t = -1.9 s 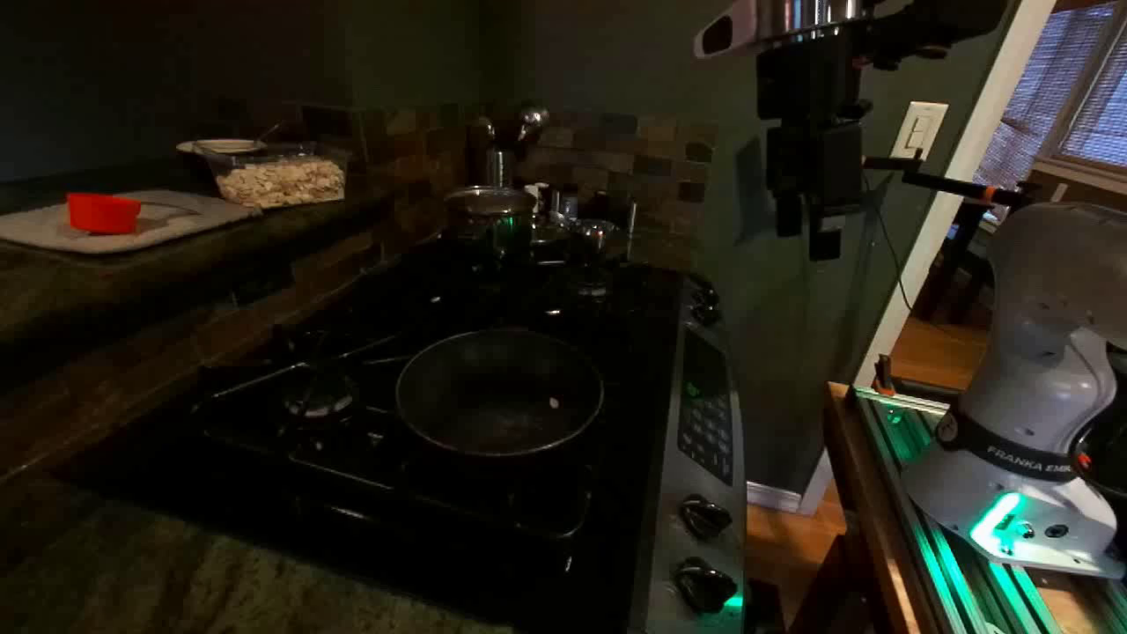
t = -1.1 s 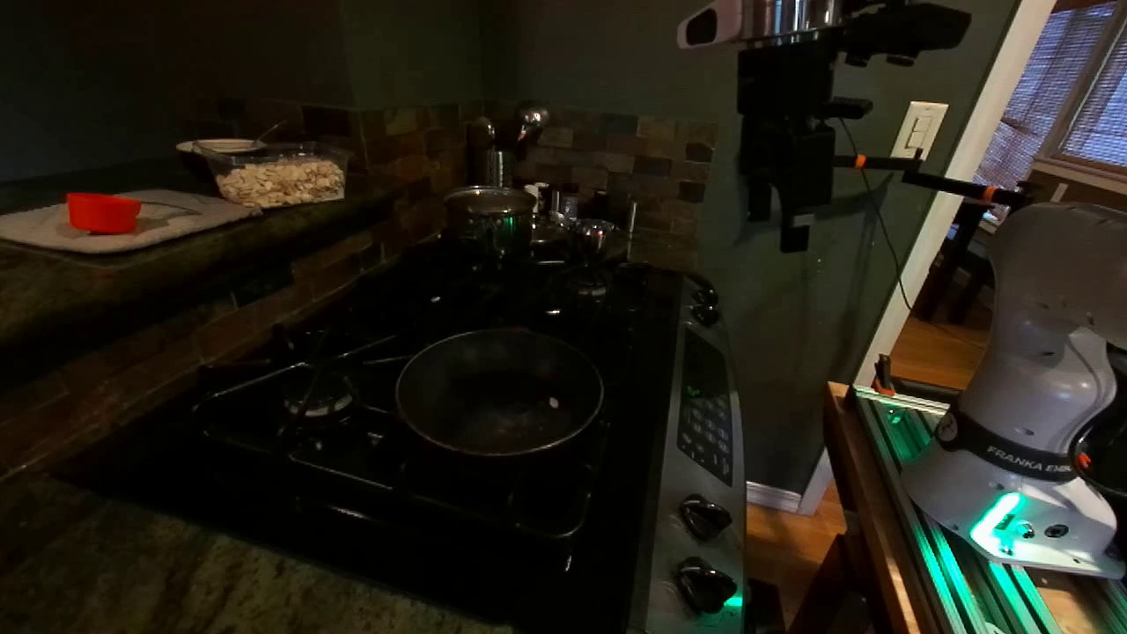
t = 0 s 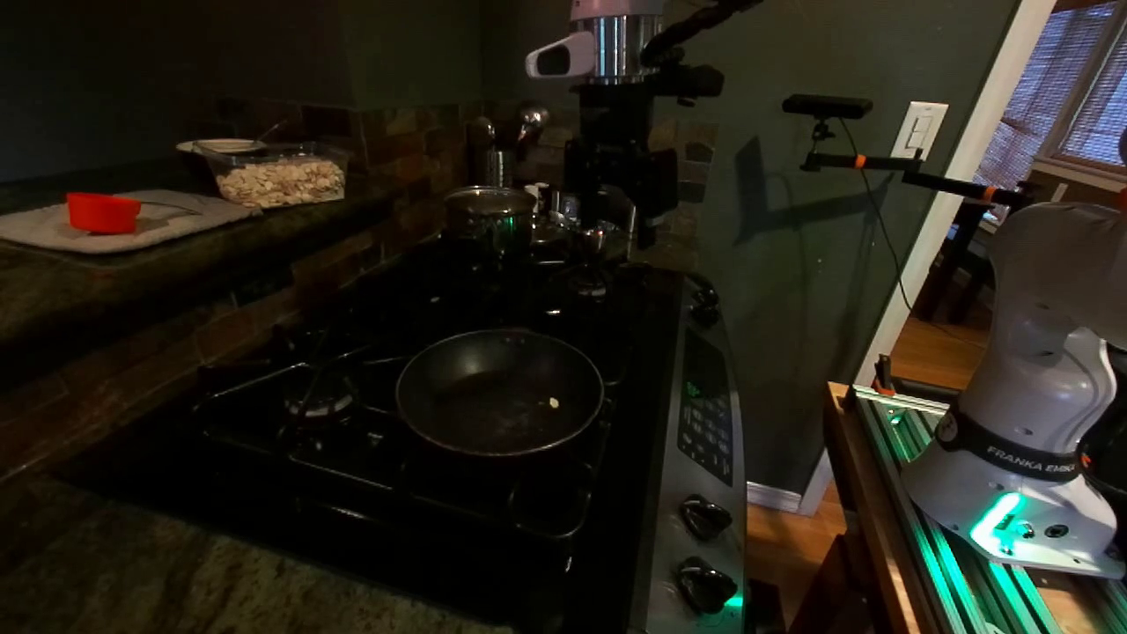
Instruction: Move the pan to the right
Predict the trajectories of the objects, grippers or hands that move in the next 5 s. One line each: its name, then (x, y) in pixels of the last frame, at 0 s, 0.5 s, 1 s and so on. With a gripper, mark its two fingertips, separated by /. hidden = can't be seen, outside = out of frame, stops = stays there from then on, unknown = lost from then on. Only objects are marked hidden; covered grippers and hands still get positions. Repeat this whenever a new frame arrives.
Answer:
gripper: (591, 229)/(643, 246) (567, 225)/(627, 242) (546, 235)/(619, 247) (540, 254)/(614, 263) (525, 260)/(596, 271) (498, 292)/(566, 306) (503, 316)/(558, 324) (500, 319)/(551, 327) (494, 315)/(546, 324) (491, 317)/(540, 326) (506, 320)/(529, 323)

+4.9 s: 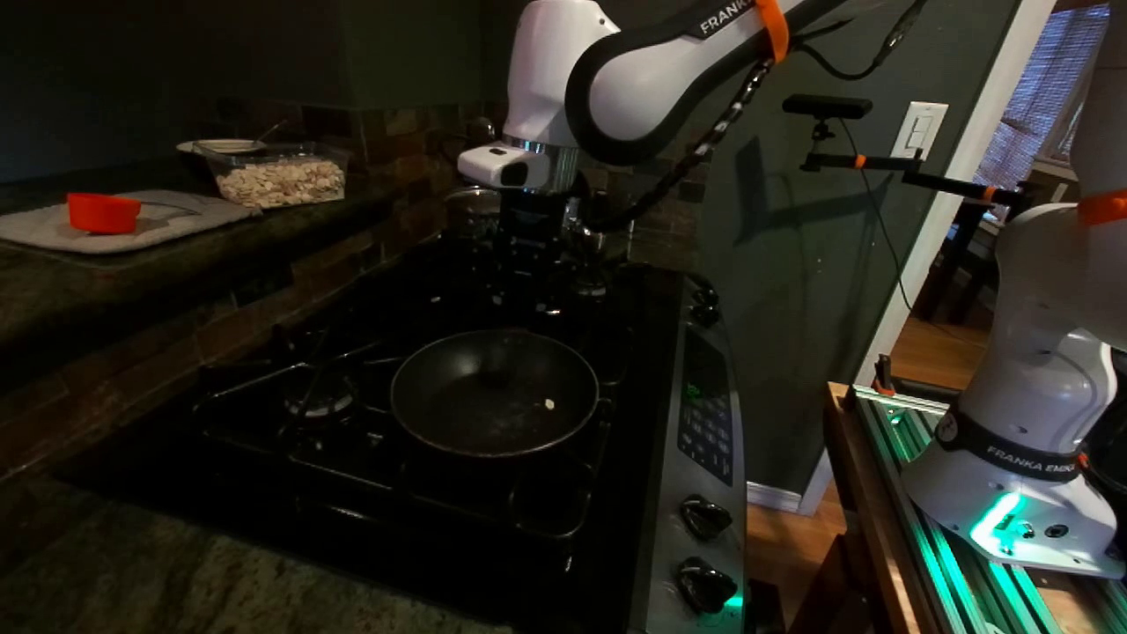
black frying pan: (495, 391) (496, 380) (509, 350) (521, 323) (526, 309) (533, 295) (552, 281) (570, 267) (591, 254) (597, 248) (598, 248)
gripper: (505, 320)/(529, 324) (512, 316)/(534, 320) (545, 292)/(565, 296) (577, 284)/(594, 289) (600, 280)/(615, 286) (604, 274)/(617, 280) (609, 265)/(621, 271) (632, 249)/(644, 254) (648, 235)/(659, 241) (658, 235)/(668, 241) (657, 238)/(667, 243)

